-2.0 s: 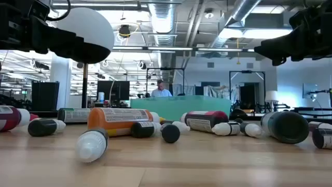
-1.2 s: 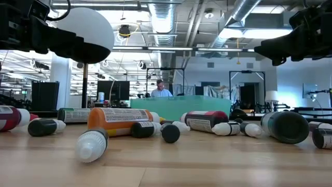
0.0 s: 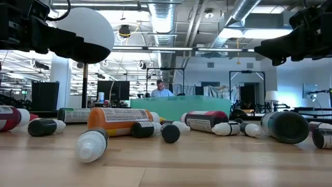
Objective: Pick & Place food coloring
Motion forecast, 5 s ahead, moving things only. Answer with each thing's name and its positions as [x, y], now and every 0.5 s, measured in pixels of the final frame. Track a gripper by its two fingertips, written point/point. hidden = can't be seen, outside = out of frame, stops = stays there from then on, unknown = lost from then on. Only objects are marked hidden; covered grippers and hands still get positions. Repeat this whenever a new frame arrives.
robot's left gripper: [83, 40]/[76, 37] [83, 37]/[75, 33] [83, 37]/[76, 30] [86, 44]/[81, 36] [86, 44]/[81, 37] [88, 44]/[83, 38] [89, 29]/[86, 24] [89, 30]/[87, 25] [90, 45]/[87, 42] [89, 45]/[86, 43] [89, 51]/[84, 47]
robot's right gripper: [261, 45]/[255, 50] [261, 45]/[255, 50] [261, 45]/[254, 50] [261, 45]/[254, 50] [261, 44]/[254, 50] [259, 32]/[253, 43] outside/[253, 10] [213, 21]/[213, 30] [214, 52]/[220, 57] [246, 53]/[258, 59] [279, 80]/[293, 85]

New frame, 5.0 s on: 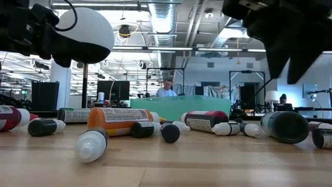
large black food coloring bottle: [284, 127] [284, 127] [284, 127] [296, 126] [302, 125] [303, 125] [305, 125] [306, 124] [307, 124] stops
robot's left gripper: [89, 51]/[84, 47] [87, 55]/[82, 50] [87, 56]/[81, 51] [87, 62]/[81, 57] [87, 63]/[81, 58] [86, 66]/[81, 61] stops
robot's right gripper: [279, 80]/[293, 85] [269, 86]/[296, 93] [268, 116]/[301, 120] [271, 119]/[296, 119] [281, 123]/[304, 120] [282, 130]/[302, 128] [290, 130]/[295, 128] [298, 129]/[293, 128] [287, 128]/[280, 127] [289, 128]/[284, 128] [284, 128]/[281, 128]

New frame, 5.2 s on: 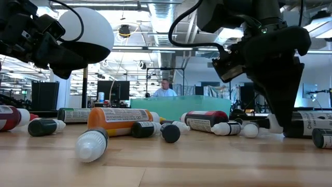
robot's right gripper: [286, 127]/[284, 128] [289, 126]/[287, 128] [281, 128]/[279, 128] [279, 128]/[277, 128] [280, 128]/[278, 128] [280, 128]/[278, 128] [281, 128]/[278, 128] [279, 128]/[276, 128] stops

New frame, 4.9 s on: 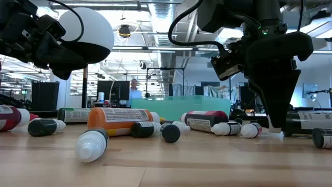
large black food coloring bottle: [308, 124] [308, 124] [301, 118] [298, 114] [296, 113] [288, 99] [272, 81] [254, 67] [225, 49] [204, 48] [211, 44]
robot's right gripper: [278, 128]/[275, 128] [278, 128]/[276, 128] [271, 121]/[269, 121] [267, 115]/[266, 117] [267, 115]/[266, 117] [258, 97]/[257, 100] [240, 78]/[240, 83] [228, 64]/[229, 70] [199, 41]/[201, 48] [185, 39]/[187, 43] [195, 36]/[198, 35]

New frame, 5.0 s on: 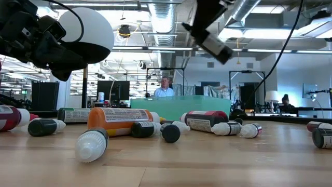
large black food coloring bottle: [211, 44] [243, 20] [256, 9] [260, 15] [235, 39] [194, 51] [177, 67] [164, 82] [162, 84] [160, 86] [161, 88]
robot's left gripper: [86, 66]/[80, 60] [88, 65]/[85, 58] [89, 66]/[86, 60] [89, 66]/[86, 60] [89, 67]/[87, 61] [89, 66]/[86, 61] [91, 66]/[89, 61] [93, 63]/[92, 59] [93, 66]/[93, 62] stops
robot's right gripper: [195, 36]/[198, 35] [226, 11]/[228, 10] outside [250, 3]/[252, 5] [224, 30]/[226, 31] [182, 38]/[184, 40] [168, 57]/[170, 58] [156, 73]/[158, 74] [153, 76]/[156, 77] [153, 76]/[156, 77] [156, 74]/[160, 76]

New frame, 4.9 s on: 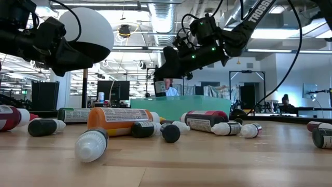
large black food coloring bottle: [160, 86] [164, 91] [164, 91] [165, 94] [166, 95] [166, 95] [166, 95] [167, 96] [169, 96] [171, 95] [170, 93]
robot's left gripper: [93, 66]/[92, 62] [91, 63]/[88, 58] [90, 62]/[87, 57] [90, 63]/[87, 59] [90, 66]/[86, 61] stops
robot's right gripper: [155, 74]/[158, 76] [159, 78]/[163, 80] [159, 78]/[163, 79] [160, 80]/[164, 82] [161, 82]/[165, 83] [161, 82]/[165, 83] [160, 82]/[164, 83] [163, 84]/[167, 85] [163, 84]/[167, 85] [167, 83]/[172, 84] [165, 80]/[170, 81]

